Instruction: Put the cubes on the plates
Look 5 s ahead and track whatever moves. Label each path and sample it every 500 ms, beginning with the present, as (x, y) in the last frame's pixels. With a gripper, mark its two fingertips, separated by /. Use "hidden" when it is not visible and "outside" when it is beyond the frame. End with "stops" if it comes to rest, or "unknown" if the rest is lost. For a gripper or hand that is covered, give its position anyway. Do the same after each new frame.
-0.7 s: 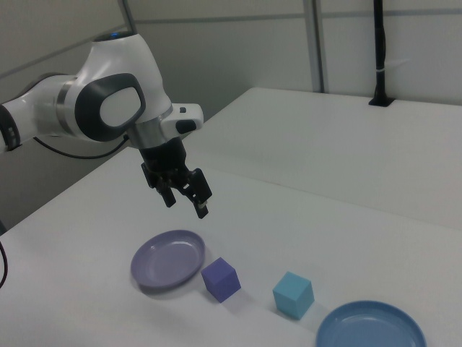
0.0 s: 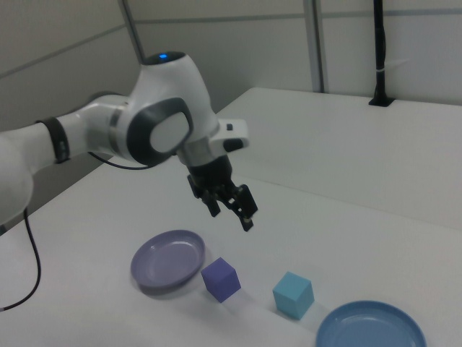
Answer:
light blue cube: (293, 295) (293, 295) (294, 296) (297, 299) (346, 321) (365, 331) (375, 338) stops
purple cube: (221, 280) (221, 280) (221, 280) (221, 280) (221, 280) (221, 280) (221, 280) (221, 281) (222, 281) (222, 282) (187, 252)
gripper: (249, 228)/(219, 216) (294, 266)/(264, 256) (320, 293)/(289, 281) (310, 307)/(287, 298) (354, 313)/(331, 303) outside/(362, 343) (351, 297)/(315, 275) (269, 271)/(241, 253) (228, 280)/(207, 262) (231, 293)/(217, 281) (192, 246)/(178, 238)

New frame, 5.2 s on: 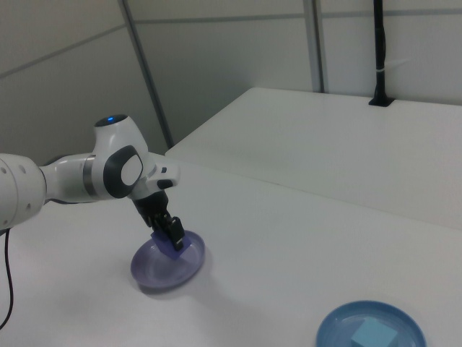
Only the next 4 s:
purple cube: (171, 239) (173, 247) (175, 254) stops
gripper: (180, 249)/(167, 241) (178, 247)/(159, 237) (177, 216)/(158, 205) (201, 218)/(171, 203) (194, 222)/(164, 208) (191, 220)/(161, 208) (190, 218)/(160, 205) (193, 216)/(164, 203) (196, 216)/(167, 205)

